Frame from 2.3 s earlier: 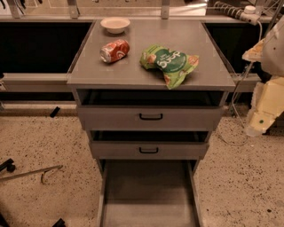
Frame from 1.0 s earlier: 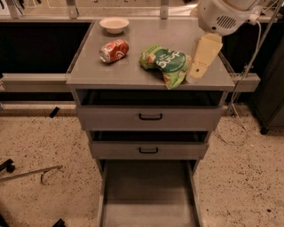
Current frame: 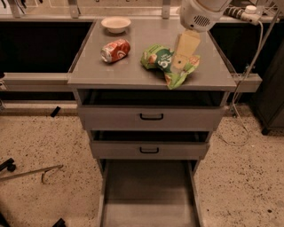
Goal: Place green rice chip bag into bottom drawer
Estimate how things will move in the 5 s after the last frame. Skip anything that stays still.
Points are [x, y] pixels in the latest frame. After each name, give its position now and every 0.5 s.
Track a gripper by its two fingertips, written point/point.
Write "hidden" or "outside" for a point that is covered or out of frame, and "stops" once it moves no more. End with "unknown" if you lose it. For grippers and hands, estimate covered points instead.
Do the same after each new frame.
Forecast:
green rice chip bag: [170, 65] [170, 65] [170, 65] [170, 65] [170, 65] [168, 65] [168, 67] [169, 68] [170, 69] [172, 86] [173, 90]
robot gripper: [174, 71]/[178, 11] [161, 72]/[169, 22] [158, 77]/[168, 33] [159, 82]/[170, 43] [160, 84]/[169, 48] [160, 79]/[165, 62] [162, 78]/[166, 69] [165, 76]/[168, 67] [167, 74]/[171, 64] [171, 92]/[175, 82] [171, 96]/[175, 86]

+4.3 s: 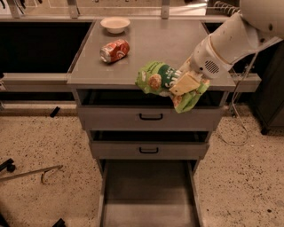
green rice chip bag: [172, 85] [173, 89] [174, 109] [174, 140] [174, 153] [167, 161] [156, 171] [146, 183] [144, 188] [145, 189] [151, 190]
robot gripper: [170, 90]/[174, 81] [171, 95]/[175, 85] [174, 116]/[178, 105] [177, 149]/[181, 136] [177, 161]/[181, 149] [171, 170]/[173, 157] [160, 182]/[163, 168] [149, 193]/[153, 180] [147, 197]/[151, 184] [148, 198]/[152, 186] [152, 199]/[156, 188]

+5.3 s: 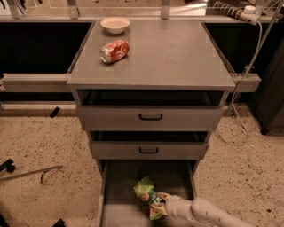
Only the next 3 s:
green rice chip bag: [150, 197] [145, 206] [145, 205] [144, 201] [143, 196] stops
robot gripper: [151, 205]/[155, 195] [147, 214]/[150, 204] [147, 212]/[150, 202] [146, 207]/[149, 198] [145, 203]/[148, 193] [144, 204]/[148, 193] [142, 207]/[149, 192]

